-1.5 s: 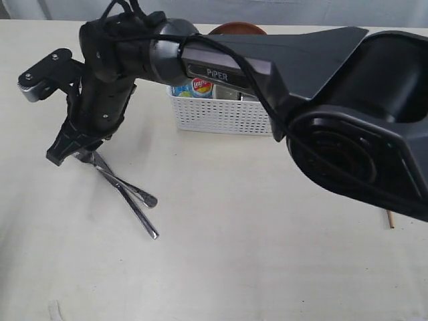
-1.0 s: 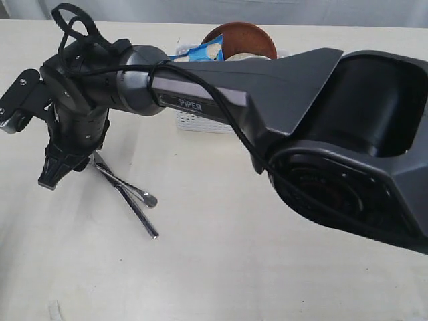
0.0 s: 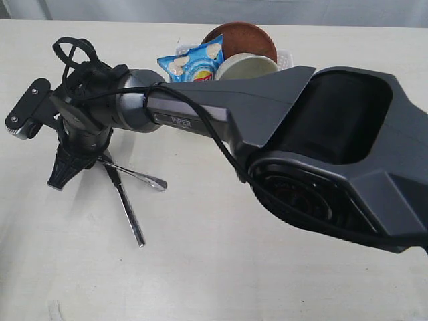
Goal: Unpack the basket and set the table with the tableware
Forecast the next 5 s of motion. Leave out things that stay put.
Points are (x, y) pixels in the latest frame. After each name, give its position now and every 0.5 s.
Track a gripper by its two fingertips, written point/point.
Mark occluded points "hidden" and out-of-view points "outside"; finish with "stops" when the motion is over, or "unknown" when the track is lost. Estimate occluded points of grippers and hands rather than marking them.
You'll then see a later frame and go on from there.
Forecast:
steel table knife: (122, 193) (122, 192) (123, 192) (123, 192) (123, 192) (111, 196) (88, 197) (75, 195) stops
steel fork: (117, 167) (124, 154) (132, 142) (134, 136) stops
black robot gripper: (87, 167)/(94, 160) (108, 150)/(113, 144) (129, 133)/(133, 128) (149, 166)/(154, 161) (152, 204)/(158, 197) (124, 208)/(131, 202) (98, 199)/(104, 194) (109, 158)/(114, 152) (145, 124)/(150, 120) (131, 124)/(138, 118) (118, 123)/(125, 117)

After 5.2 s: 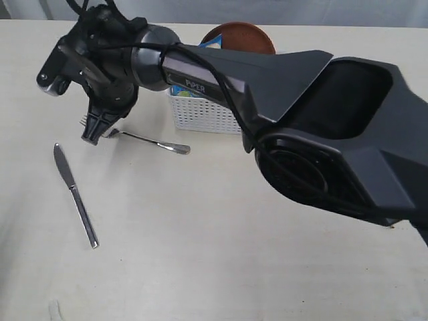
steel fork: (134, 136) (128, 155) (121, 174) (120, 178) (120, 178) (120, 178) (120, 178) (120, 177) (120, 177) (120, 177) (126, 167)
white plastic basket: (232, 96) (232, 96) (232, 96) (232, 96) (232, 96) (232, 96) (233, 95) (228, 92) (221, 92) stops
blue Lay's chip bag: (194, 71) (194, 71) (194, 71) (194, 71) (194, 71) (194, 71) (194, 71) hidden (181, 73) hidden hidden
brown round plate: (239, 52) (239, 52) (239, 52) (239, 52) (239, 52) (239, 52) hidden (224, 48) (210, 49) stops
pale ceramic bowl: hidden hidden (246, 81) (246, 81) (246, 81) (246, 81) (244, 79) (234, 75) (223, 74) stops
black robot gripper: (112, 123)/(120, 116) (130, 133)/(138, 128) (148, 143)/(156, 139) (146, 154)/(153, 150) (148, 159)/(154, 154) (159, 156)/(165, 151) (175, 161)/(181, 156) (179, 189)/(186, 185) (161, 212)/(168, 207) (129, 223)/(136, 217) (104, 192)/(112, 185)

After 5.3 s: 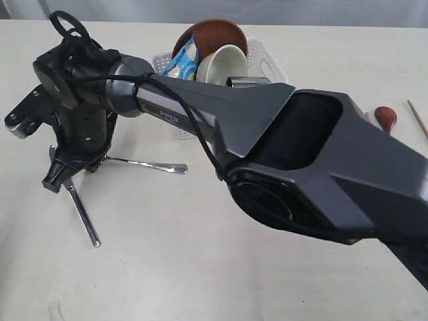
steel fork: (130, 162) (142, 144) (142, 144) (142, 144) (142, 144) (142, 144) (142, 144) (142, 144) (124, 162) (112, 164) (112, 164)
white plastic basket: (221, 92) (221, 92) (221, 92) (221, 92) (221, 92) (214, 82) (210, 76) stops
blue Lay's chip bag: (181, 73) (181, 73) (181, 73) (181, 73) (181, 73) (176, 60) (173, 51) stops
brown round plate: (210, 49) (210, 49) (210, 49) (210, 49) (210, 49) (213, 41) (215, 35) stops
pale ceramic bowl: (223, 74) (223, 74) (223, 74) (223, 74) hidden hidden (220, 61) stops
shiny steel cup: (248, 89) hidden hidden (248, 89) hidden (239, 78) hidden hidden (239, 78) stops
black robot gripper: (90, 173)/(98, 166) (108, 139)/(115, 134) (140, 117)/(146, 112) (173, 115)/(179, 110) (209, 145)/(216, 140) (215, 127)/(221, 122) (185, 134)/(192, 130) (165, 156)/(172, 152) (131, 189)/(138, 183) (110, 208)/(118, 202) (99, 207)/(107, 201)

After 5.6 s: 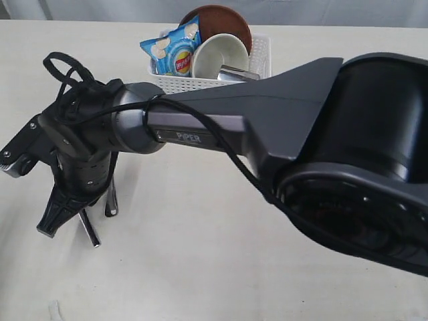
steel table knife: (74, 196) (63, 203) (57, 208) (57, 208) (57, 208) hidden hidden hidden (56, 206) (58, 205) (66, 201)
black robot gripper: (86, 206)/(94, 201) (72, 222)/(80, 216) (72, 212)/(79, 207) (67, 189)/(75, 183) (60, 206)/(68, 199) (53, 246)/(63, 238) (40, 291)/(52, 280) (41, 276)/(51, 268) (49, 232)/(58, 225) (52, 190)/(60, 184) (69, 173)/(77, 167)

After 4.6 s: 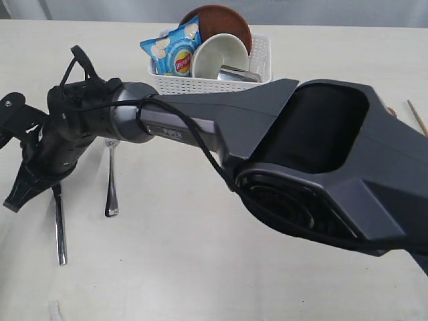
steel table knife: (58, 205) (68, 201) (68, 201) (67, 201) stops
steel fork: (112, 165) (112, 165) (112, 165) (112, 165) (112, 165) (112, 165) (112, 165) (116, 163) (110, 176) (101, 192) (97, 196)
black robot gripper: (52, 182)/(61, 175) (74, 171)/(82, 165) (67, 181)/(74, 175) (83, 195)/(90, 189) (79, 189)/(87, 183) (100, 166)/(114, 159) (107, 157)/(126, 149) (109, 163)/(122, 158) (105, 178)/(114, 176) (94, 188)/(103, 186) (87, 179)/(96, 178)

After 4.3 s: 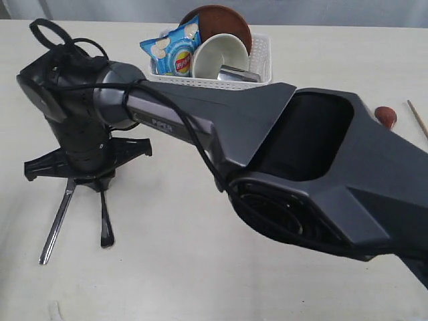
steel fork: (102, 190) (99, 194) (95, 198) (91, 203) stops
black robot gripper: (97, 191)/(106, 189) (90, 183)/(99, 181) (82, 174)/(91, 173) (75, 166)/(84, 165) (152, 84)/(158, 82) (248, 41)/(253, 39) (253, 40)/(264, 37) (212, 35)/(231, 31) (205, 25)/(221, 23) (230, 8)/(234, 5) (226, 23)/(231, 18)

